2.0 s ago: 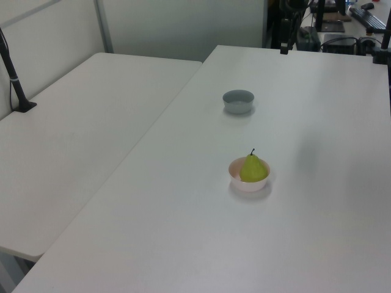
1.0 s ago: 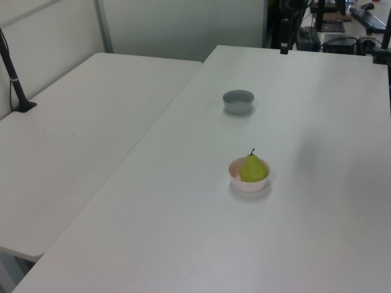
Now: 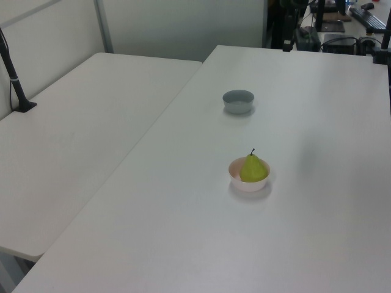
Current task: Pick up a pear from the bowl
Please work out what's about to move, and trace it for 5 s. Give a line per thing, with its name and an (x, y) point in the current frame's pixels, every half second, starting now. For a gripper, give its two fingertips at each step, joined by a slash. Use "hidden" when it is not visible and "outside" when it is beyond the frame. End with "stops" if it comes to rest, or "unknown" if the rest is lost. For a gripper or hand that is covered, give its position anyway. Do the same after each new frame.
green pear: (254, 168) (254, 168) (254, 168) (254, 168) (254, 168) (254, 168) (254, 168) (254, 168) (254, 168) (253, 163) (254, 140)
gripper: (291, 40)/(287, 51) (288, 39)/(289, 51) (279, 66)/(282, 77) (264, 109)/(259, 123) (257, 136)/(252, 152) (256, 150)/(252, 167) (254, 156)/(250, 172) (253, 161)/(250, 173) (252, 162)/(250, 173) (251, 154)/(248, 165) (253, 134)/(250, 143)

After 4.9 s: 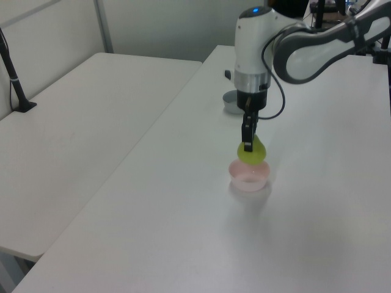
green pear: (252, 150) (260, 112) (276, 75) (289, 57) (290, 66) (286, 83) (284, 96) (284, 101) stops
gripper: (251, 140)/(248, 151) (259, 104)/(256, 113) (275, 67)/(274, 75) (288, 50)/(288, 56) (287, 60)/(287, 67) (285, 78)/(283, 85) (283, 91)/(282, 98) (284, 94)/(283, 101) (286, 84)/(281, 94) (292, 54)/(288, 64) (305, 36)/(298, 45)

